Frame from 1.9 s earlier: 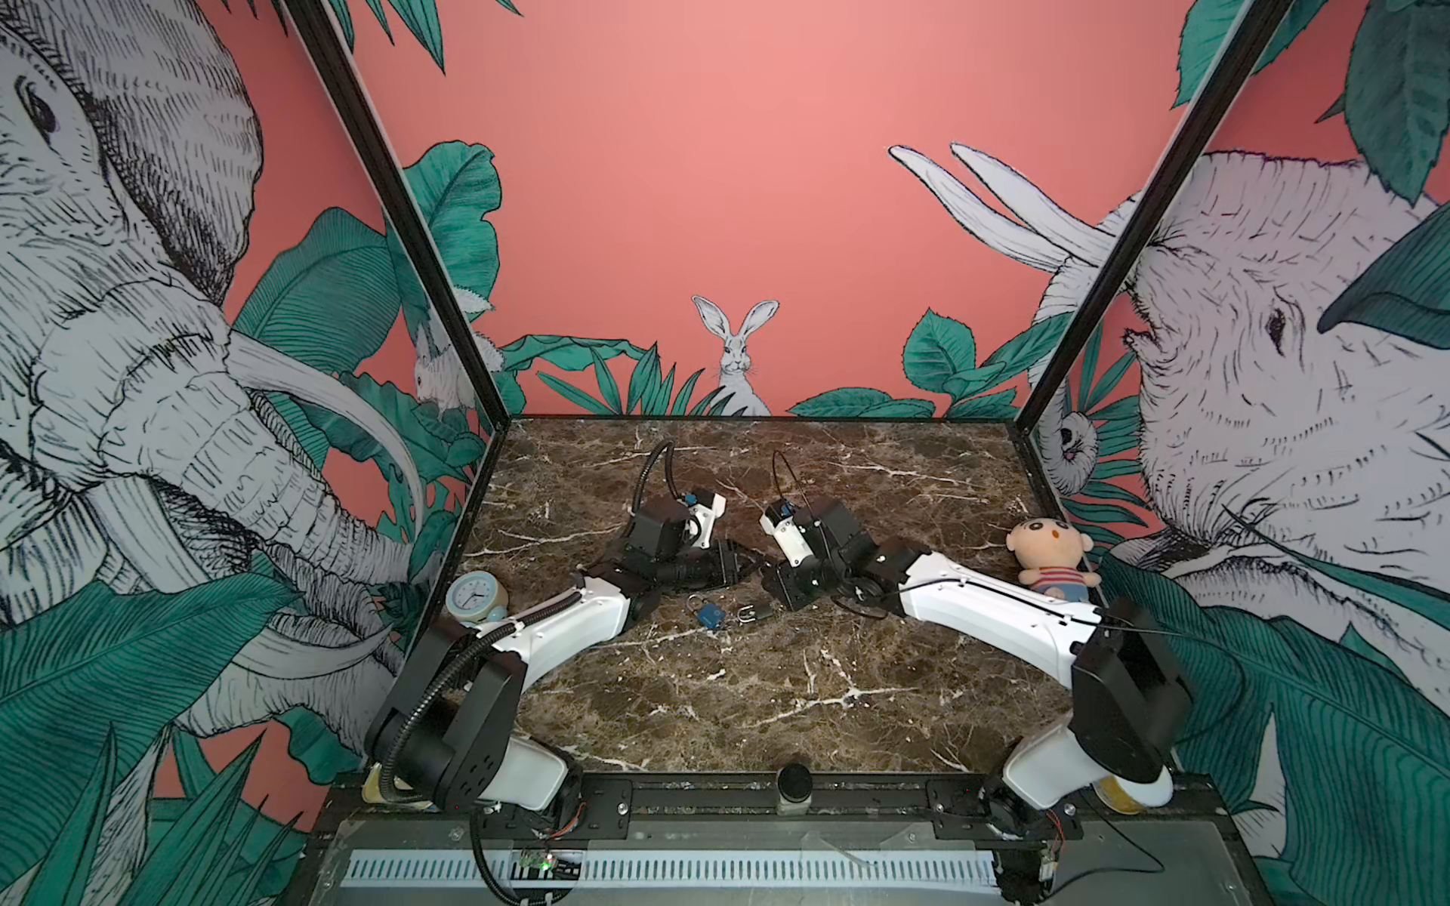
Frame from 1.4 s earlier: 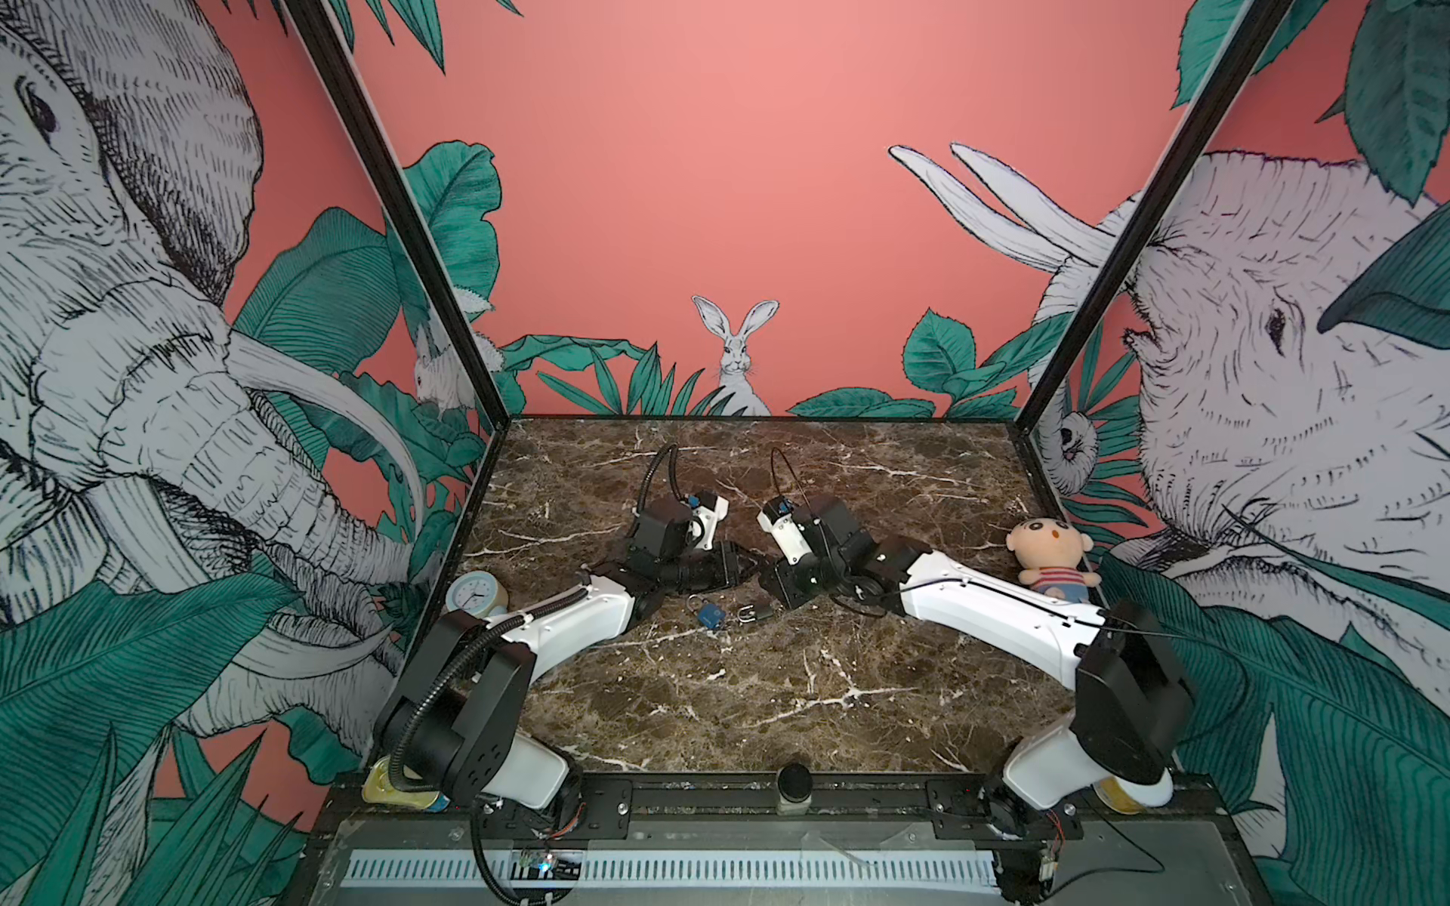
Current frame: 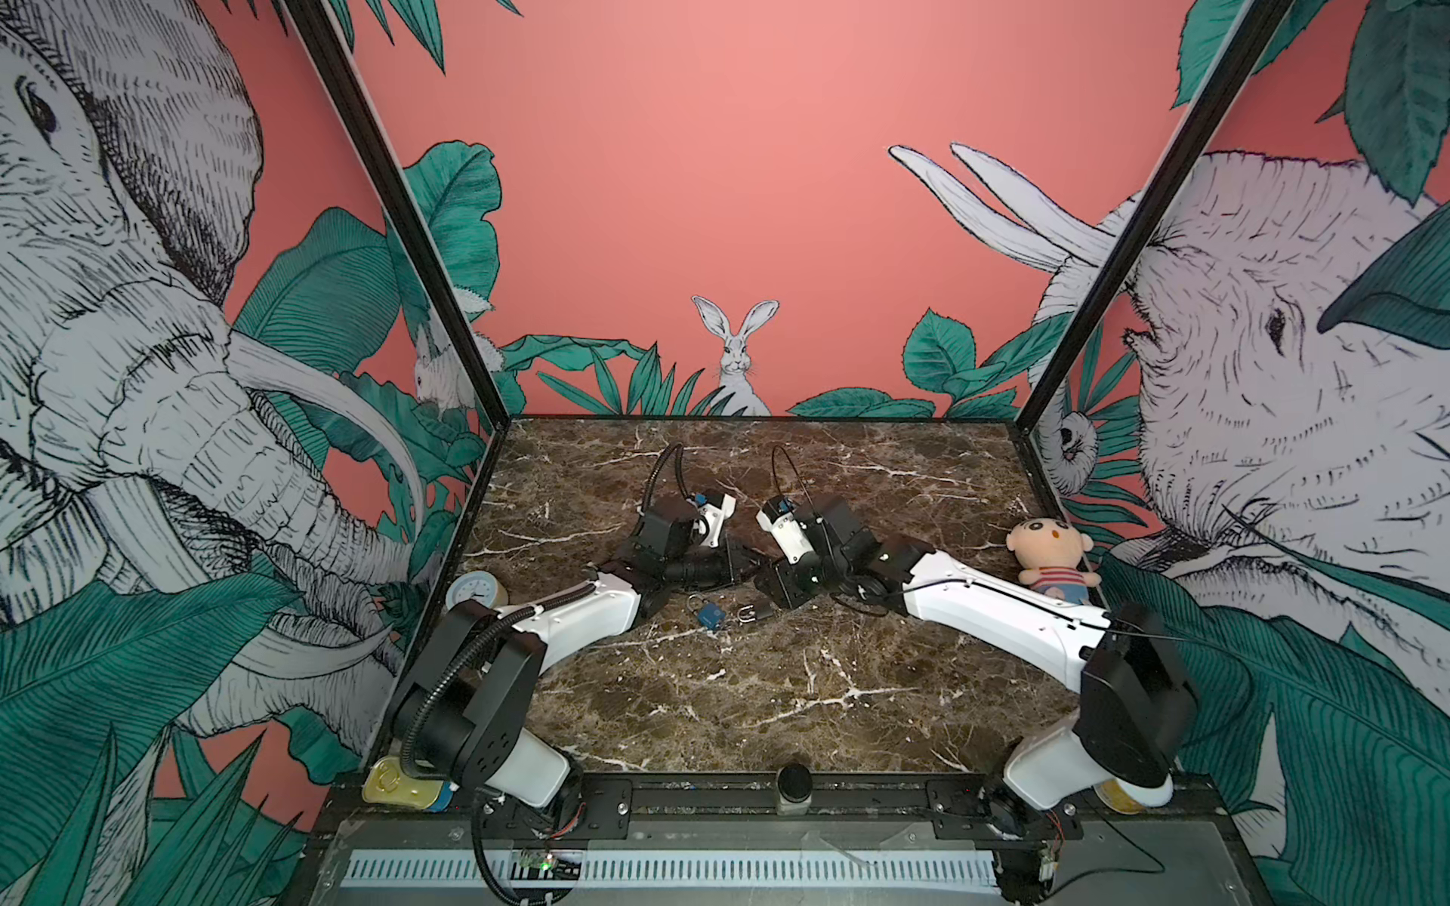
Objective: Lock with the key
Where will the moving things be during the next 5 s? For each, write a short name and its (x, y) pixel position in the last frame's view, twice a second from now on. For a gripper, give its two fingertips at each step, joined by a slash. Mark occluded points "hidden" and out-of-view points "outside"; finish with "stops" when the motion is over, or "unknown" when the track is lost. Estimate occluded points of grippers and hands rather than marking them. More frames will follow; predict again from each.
black padlock: (759, 562) (767, 553) (775, 544) (782, 539) (782, 539) (780, 538) (777, 536) (779, 543) stops
robot's left gripper: (768, 562)/(769, 562) (764, 547)/(765, 546) (775, 537)/(776, 537) (783, 537)/(784, 536) (785, 534)/(786, 534) (784, 533)/(785, 533) (766, 530)/(781, 525) (765, 537)/(780, 537) (779, 549)/(791, 551) stops
robot's right gripper: (754, 584)/(774, 574) (797, 562)/(815, 555) (793, 564)/(808, 556) (786, 560)/(798, 552) (787, 557)/(795, 553) (788, 556)/(791, 554) (788, 563)/(791, 562) stops

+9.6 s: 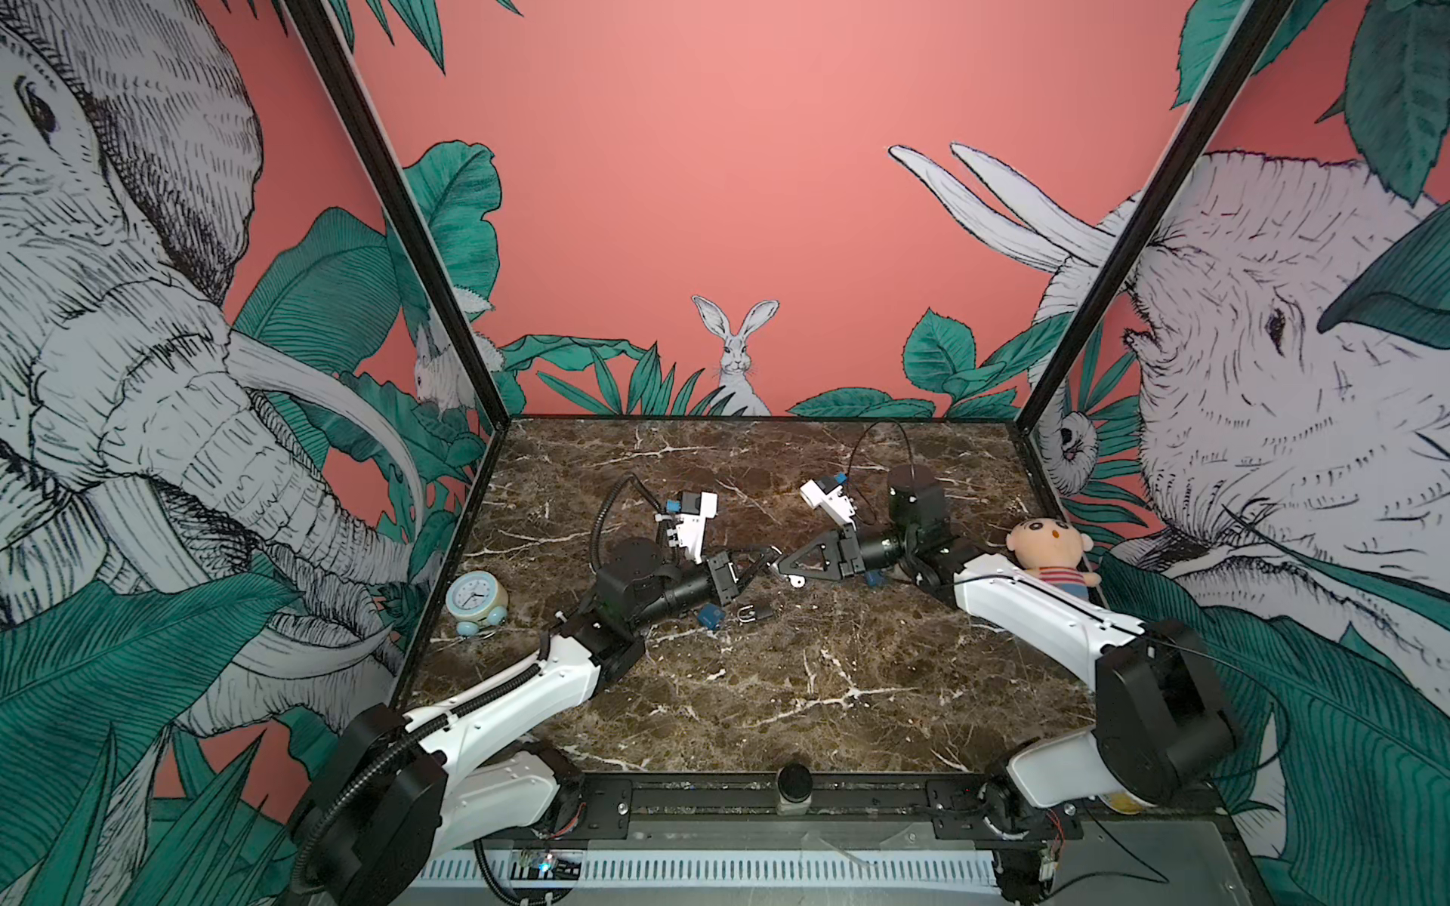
black padlock: (768, 557) (770, 554) (771, 550) (773, 547) (774, 542) (773, 537) (775, 531) (777, 528) (769, 521) (753, 510) (773, 543)
silver key on ring: (791, 575) (791, 568) (791, 560) (790, 554) (788, 552) (788, 548) (789, 542) (788, 541) (792, 540) (799, 537) (837, 531)
robot's left gripper: (775, 559)/(776, 559) (774, 546)/(776, 546) (760, 550)/(761, 550) (761, 525)/(762, 525) (763, 526)/(764, 526) (761, 522)/(762, 522) (764, 514)/(765, 514) (767, 510)/(768, 510) (761, 508)/(762, 508) (737, 490)/(738, 490) (762, 527)/(763, 527)
robot's right gripper: (779, 569)/(779, 569) (782, 560)/(782, 560) (793, 538)/(794, 537) (796, 554)/(796, 554) (788, 557)/(788, 557) (792, 547)/(794, 545) (789, 547)/(792, 545) (787, 546)/(787, 546) (789, 549)/(789, 549) (801, 551)/(801, 551) (842, 543)/(843, 543)

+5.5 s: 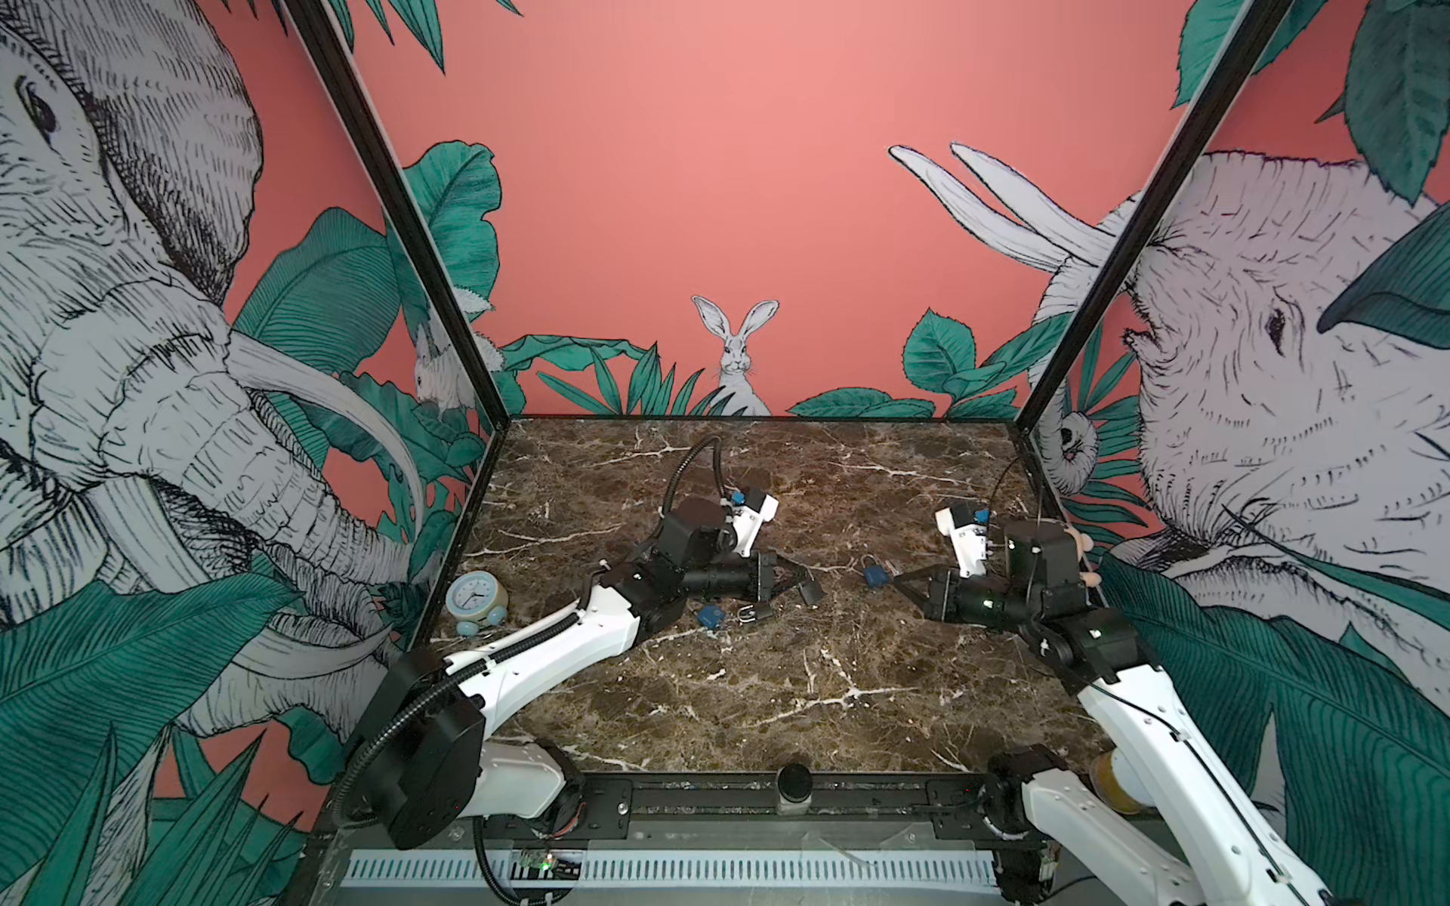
black padlock: (809, 591) (835, 619) (848, 629) (859, 637) stops
robot's left gripper: (803, 573)/(805, 573) (832, 607)/(833, 607) (853, 612)/(854, 612) (861, 626)/(863, 626) (861, 620)/(873, 619) (840, 601)/(852, 600) (789, 542)/(802, 542) (769, 551)/(783, 551) (765, 552)/(778, 552) (762, 552)/(776, 551) (737, 540)/(751, 539)
robot's right gripper: (895, 581)/(895, 581) (912, 609)/(913, 609) (916, 626)/(917, 626) (916, 621)/(916, 621) (916, 621)/(916, 621) (913, 629)/(913, 629) (899, 634)/(899, 634) (888, 631)/(888, 631) (883, 634)/(885, 634) (881, 635)/(888, 637) (873, 607)/(884, 607)

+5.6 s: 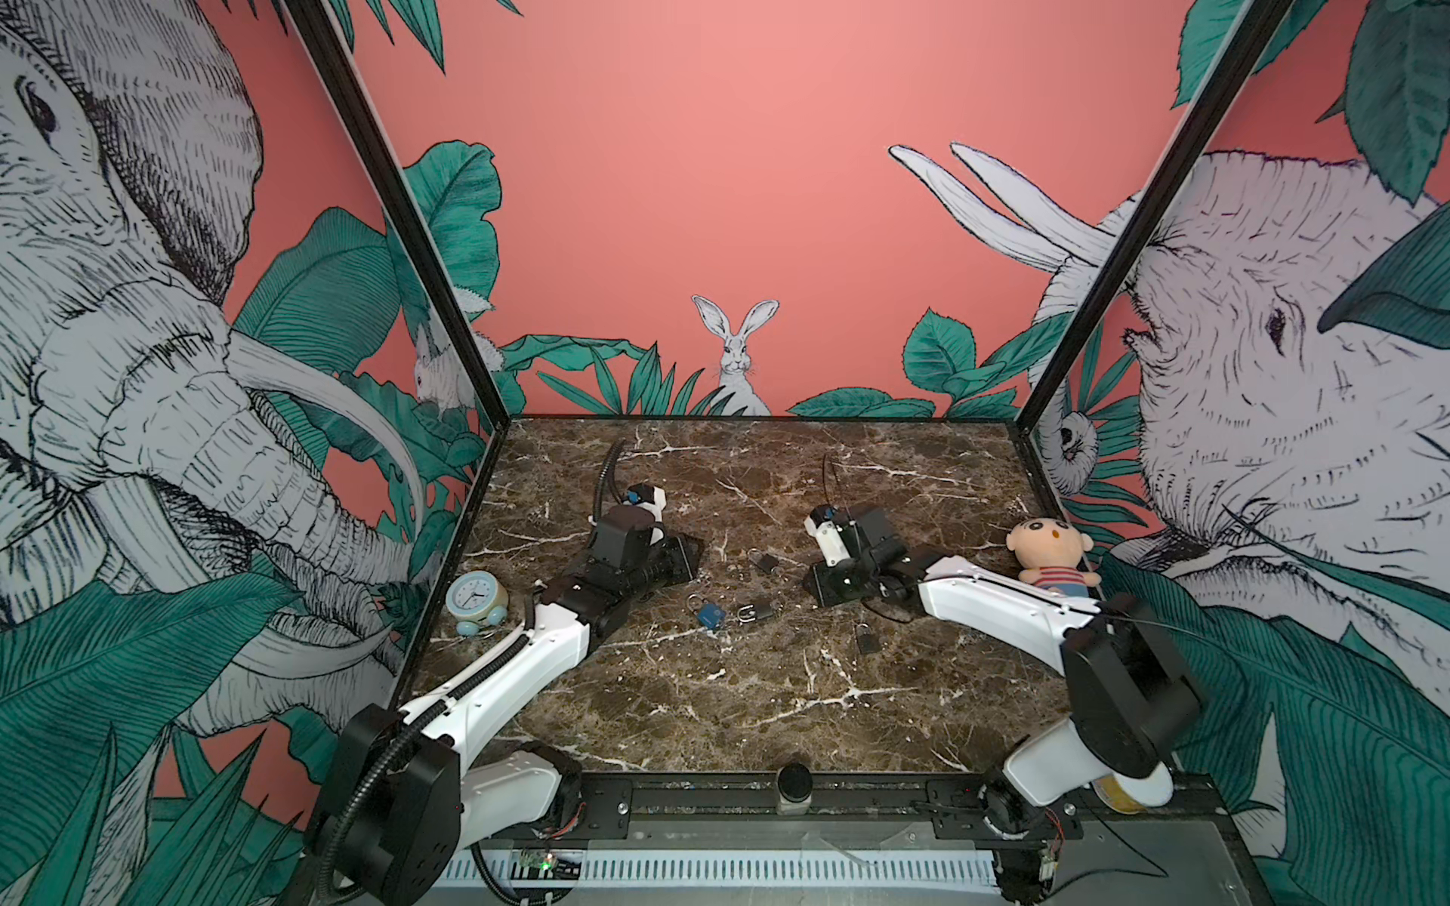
robot's left gripper: (689, 548)/(702, 544) (680, 553)/(692, 549) (679, 554)/(692, 550) (679, 560)/(692, 555) (680, 564)/(693, 559) (678, 562)/(690, 558) (676, 564)/(689, 559) (675, 564)/(687, 560) (696, 567)/(708, 564) (732, 567)/(744, 565) (746, 569)/(755, 568)
robot's right gripper: (802, 585)/(810, 584) (771, 583)/(775, 582) (769, 591)/(773, 590) (774, 614)/(779, 613) (766, 619)/(781, 612) (752, 624)/(770, 611) (750, 623)/(766, 610) (752, 621)/(762, 612) (749, 603)/(760, 594) stops

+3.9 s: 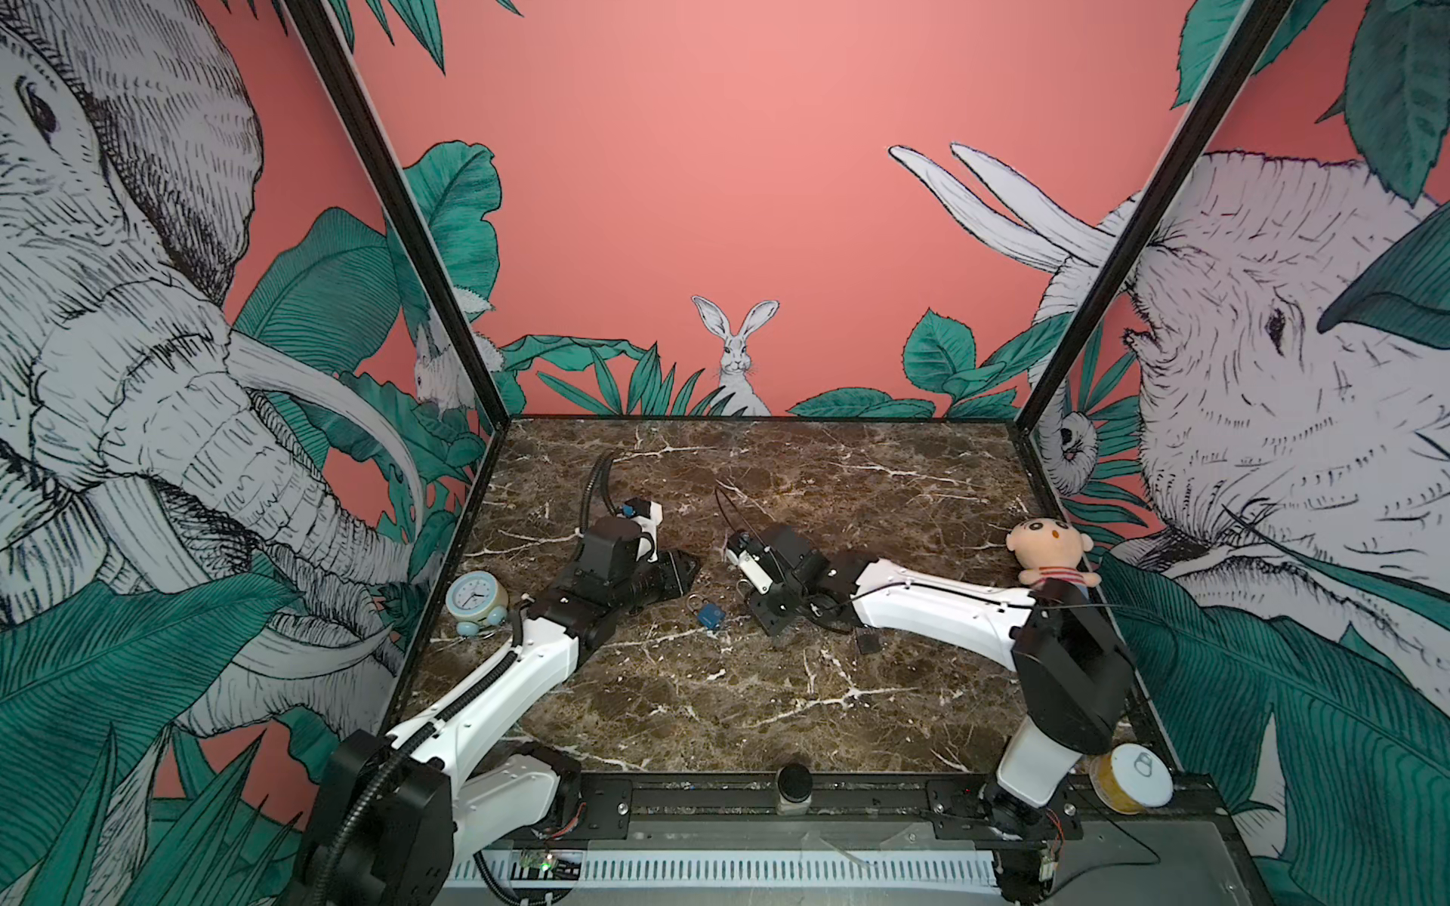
small dark-headed keys: (748, 602) (750, 598) (753, 593) (754, 590) (760, 578) (763, 568) (762, 563) (756, 556) stops
robot's left gripper: (688, 565)/(700, 562) (727, 567)/(740, 564) (746, 569)/(755, 568) (749, 571)/(754, 570) (754, 566)/(755, 566) (744, 554)/(745, 553) (740, 545)/(741, 544) (746, 541)/(747, 540) stops
robot's right gripper: (750, 608)/(760, 599) (751, 599)/(762, 590) (753, 601)/(764, 592) (754, 599)/(765, 590) (753, 598)/(771, 585) (795, 564)/(816, 560) (783, 579)/(799, 575) (759, 571)/(775, 562) stops

